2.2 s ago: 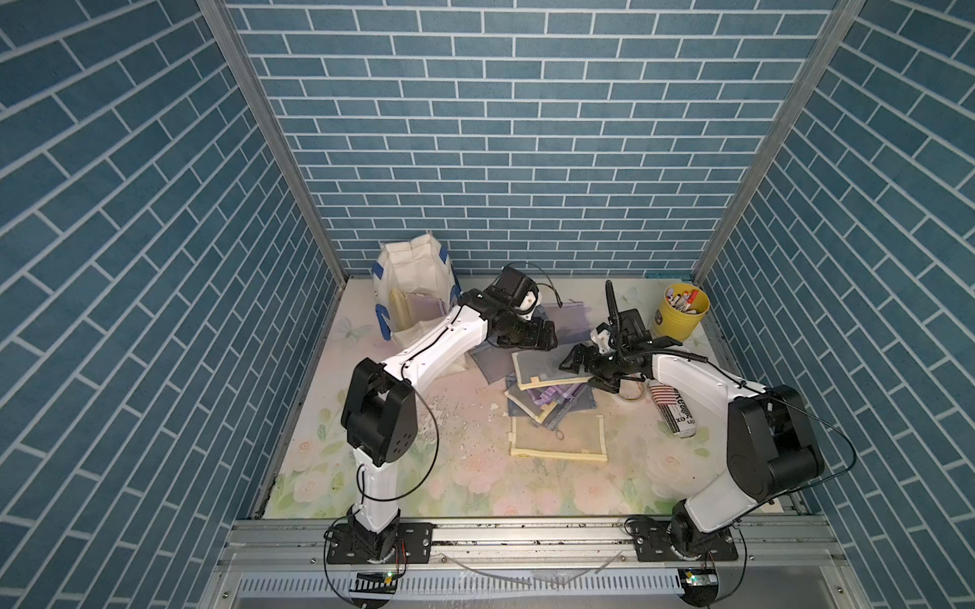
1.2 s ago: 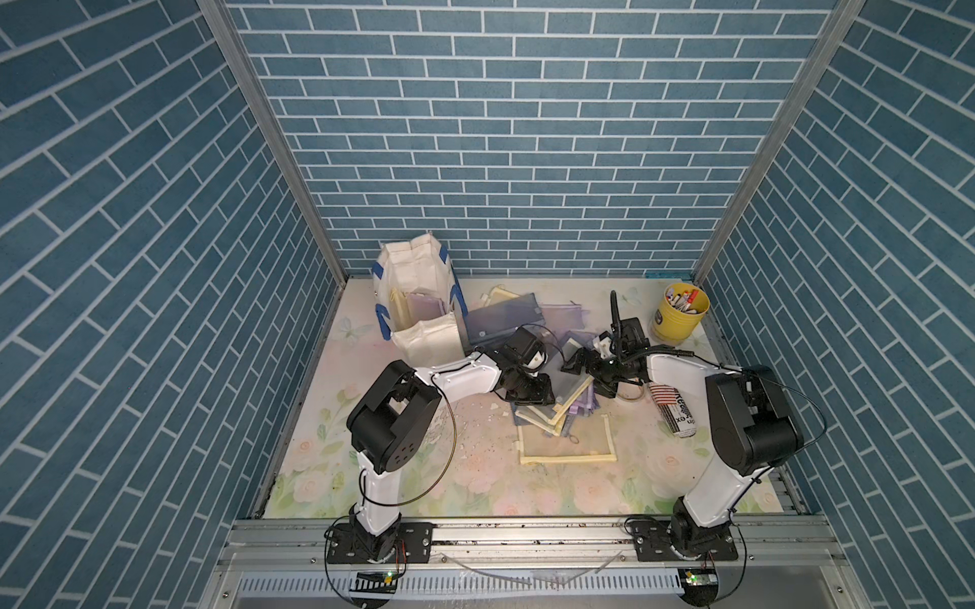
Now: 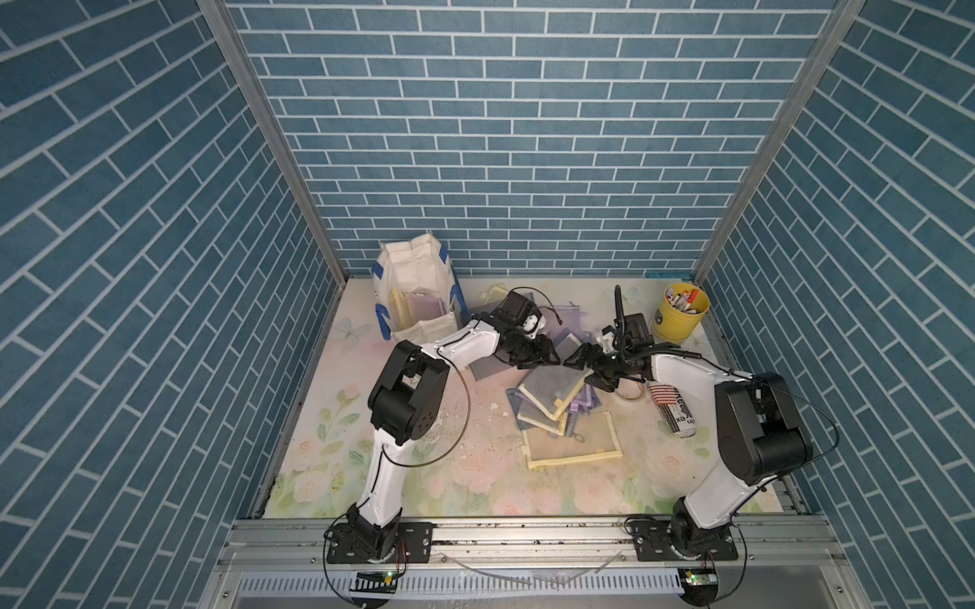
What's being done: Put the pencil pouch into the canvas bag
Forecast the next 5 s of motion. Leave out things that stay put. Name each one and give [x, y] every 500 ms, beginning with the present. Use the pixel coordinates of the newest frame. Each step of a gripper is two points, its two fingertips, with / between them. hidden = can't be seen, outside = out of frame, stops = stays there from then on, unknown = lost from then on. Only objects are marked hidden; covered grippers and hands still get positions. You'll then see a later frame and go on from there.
mesh pouch with cream trim: [554, 384] [558, 387] [551, 365] [477, 289] [441, 270] [430, 289] [422, 308] stops
robot's left gripper: [544, 366]/[560, 363] [558, 377]/[558, 377] [558, 355]/[558, 355] [497, 279]/[497, 279] [420, 240]/[420, 240] [421, 278]/[421, 278] [418, 306]/[435, 296] [420, 288]/[460, 282] [512, 336]/[543, 334] [526, 360]/[554, 358] [538, 370]/[560, 369]
robot's right gripper: [565, 364]/[584, 380] [564, 366]/[582, 382] [570, 360]/[591, 375] [568, 327]/[596, 341] [558, 323]/[588, 334] [558, 322]/[587, 334] [557, 319]/[585, 330] [561, 331]/[590, 345] [563, 349]/[585, 370] stops

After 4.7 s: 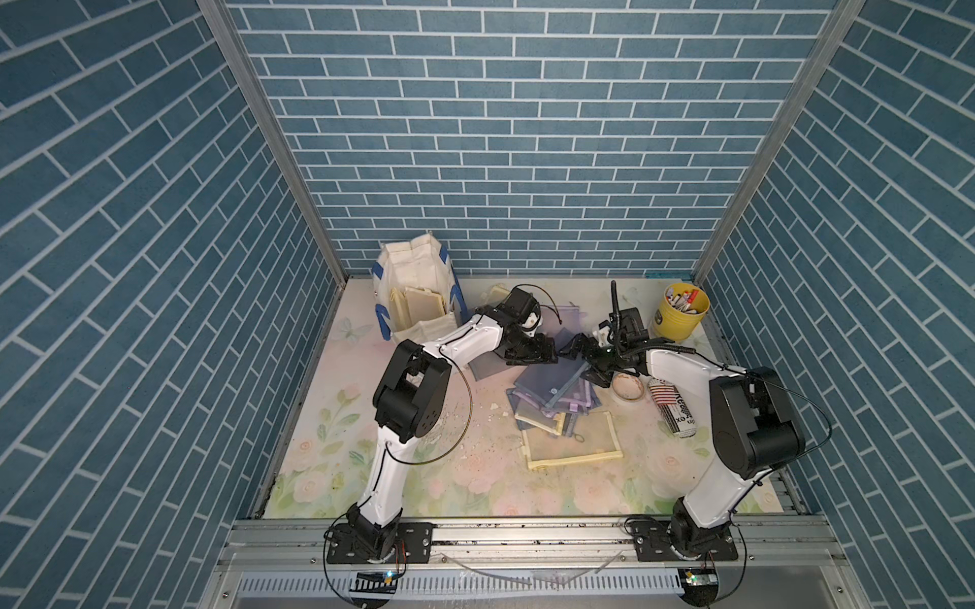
blue mesh pouch: [553, 375] [556, 376] [558, 370] [548, 364] [490, 313] [432, 262] [419, 275] [423, 301] stops
robot's left gripper: [531, 363]/[557, 361] [542, 382]/[560, 380] [547, 378]/[561, 376] [540, 364]/[548, 362] [513, 309]/[513, 309] [426, 235]/[426, 235] [417, 277]/[418, 277] [431, 293]/[434, 292] [411, 292]/[433, 288] [511, 327]/[533, 329] [543, 359]/[561, 357]
robot's right gripper: [558, 354]/[580, 375] [558, 352]/[578, 374] [567, 360]/[567, 361] [558, 355]/[558, 356] [552, 326]/[566, 337] [556, 319]/[578, 331] [554, 324]/[576, 336] [555, 325]/[576, 336] [556, 327]/[579, 339] [583, 341]/[605, 356] [580, 362]/[597, 375]

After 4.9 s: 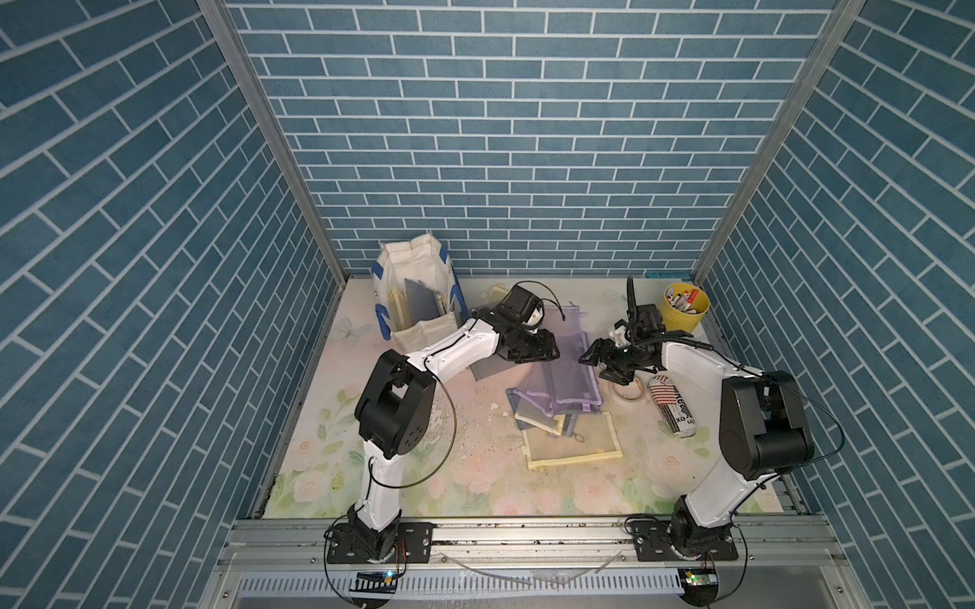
purple mesh pouch: [570, 375] [570, 371] [567, 371] [567, 368] [558, 343] [519, 304] [449, 278] [413, 269] [426, 284] [431, 293] [431, 297]
robot's left gripper: [541, 358]/[559, 356] [550, 363]/[565, 360] [546, 374]/[560, 370] [564, 370]/[565, 370] [566, 343]/[566, 343] [516, 291]/[516, 291] [435, 267]/[435, 266] [413, 264]/[413, 264] [431, 285]/[432, 284] [403, 278]/[426, 272] [500, 309]/[530, 311]
robot's right gripper: [580, 361]/[599, 375] [582, 372]/[592, 381] [582, 380]/[588, 385] [576, 385]/[582, 389] [579, 363]/[600, 375] [588, 329]/[612, 337] [586, 327]/[609, 333] [584, 325]/[607, 331] [580, 326]/[602, 332] [582, 330]/[605, 336] [586, 344]/[608, 355]

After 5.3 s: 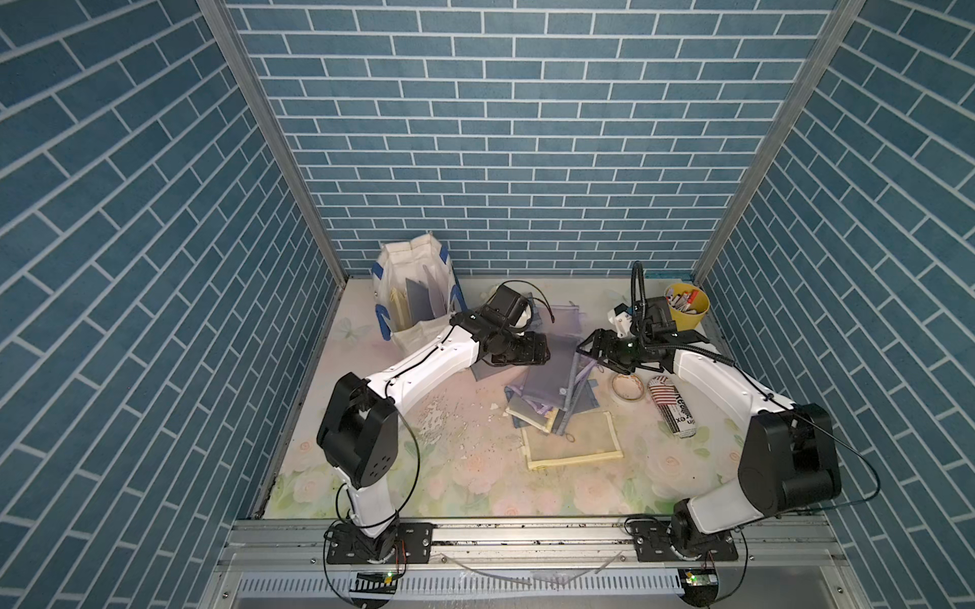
grey mesh pouch: [554, 375] [556, 374] [558, 373] [563, 374] [566, 375] [567, 373] [555, 364] [520, 306] [461, 272] [439, 273] [428, 269]
robot's left gripper: [521, 358]/[549, 356] [522, 373]/[548, 369] [537, 380]/[549, 379] [547, 383]/[554, 382] [545, 383]/[559, 381] [553, 382]/[561, 381] [561, 376]/[561, 376] [530, 315]/[531, 315] [461, 262]/[461, 262] [440, 265]/[440, 265] [413, 260]/[414, 260]
robot's right gripper: [578, 349]/[598, 360] [568, 357]/[584, 369] [565, 359]/[579, 369] [562, 360]/[575, 370] [577, 362]/[591, 373] [573, 366]/[584, 375] [572, 364]/[585, 374] [575, 332]/[596, 343] [576, 313]/[598, 324] [573, 314]/[594, 324] [564, 304]/[584, 314]

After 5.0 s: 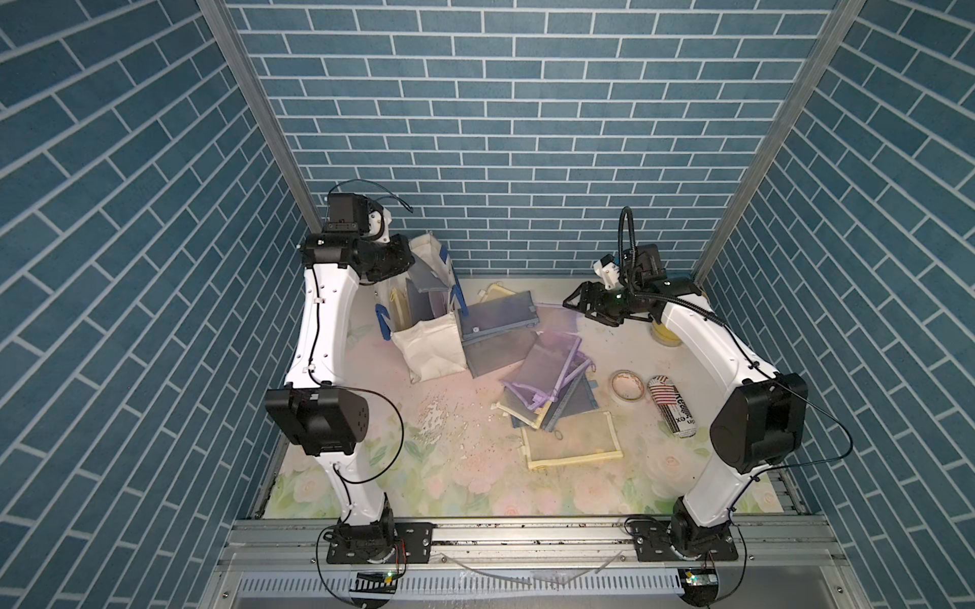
grey mesh pouch: [428, 269] [430, 283] [431, 294] stops
purple mesh pouch: [548, 367] [548, 367] [548, 367] [548, 367] [548, 367] [548, 367] [548, 367] [553, 366] [557, 351] [534, 324] [495, 293]
robot's left gripper: [413, 260]/[414, 260] [418, 284]/[418, 284] [443, 298]/[443, 298] [421, 290]/[441, 288] [506, 313]/[527, 314] [524, 354]/[543, 352] [526, 363]/[544, 361] [542, 375]/[554, 373] [532, 347]/[548, 342] [507, 319]/[530, 312] [526, 303]/[528, 302]
robot's right gripper: [564, 304]/[584, 314] [559, 303]/[579, 313] [559, 301]/[579, 311] [559, 310]/[580, 321] [561, 333]/[581, 346] [558, 339]/[577, 353] [555, 349]/[572, 363] [558, 354]/[561, 356] [564, 342]/[565, 342] [558, 312]/[558, 312] [539, 291]/[539, 291]

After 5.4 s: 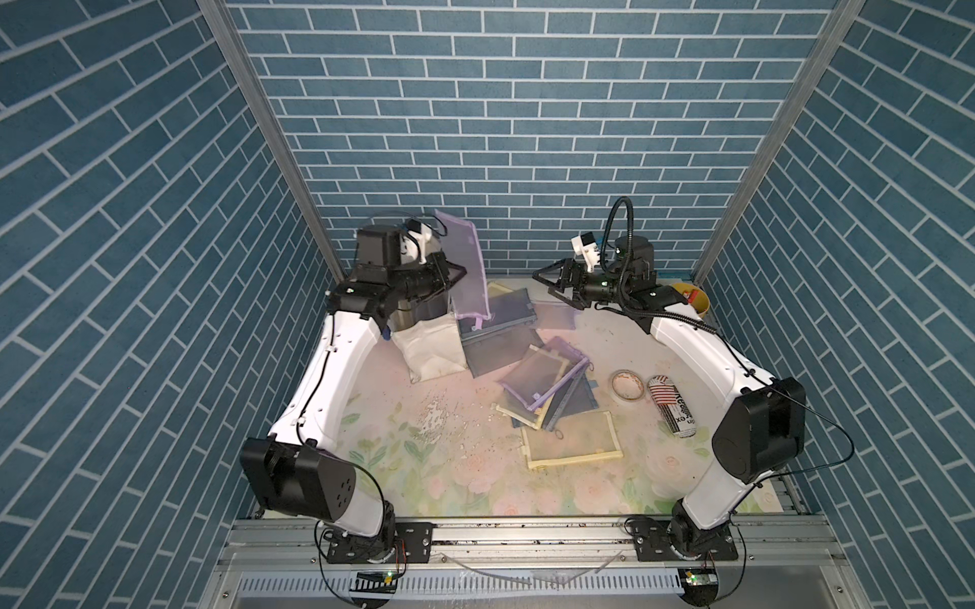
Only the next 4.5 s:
purple mesh pouch: [463, 268] [410, 254] [431, 282] [433, 290] stops
robot's left gripper: [466, 271]/[466, 271] [408, 257]/[408, 256] [433, 284]/[433, 284] [414, 297]/[435, 289] [496, 316]/[525, 320] [515, 359]/[540, 359] [521, 374]/[542, 372] [534, 381]/[549, 379] [526, 353]/[541, 350] [518, 345]/[528, 343]
robot's right gripper: [534, 275]/[548, 290] [541, 300]/[566, 315] [546, 306]/[573, 320] [549, 309]/[577, 324] [561, 346]/[588, 364] [554, 358]/[577, 374] [553, 364]/[567, 375] [558, 368]/[559, 369] [565, 356]/[566, 357] [564, 349]/[565, 350]

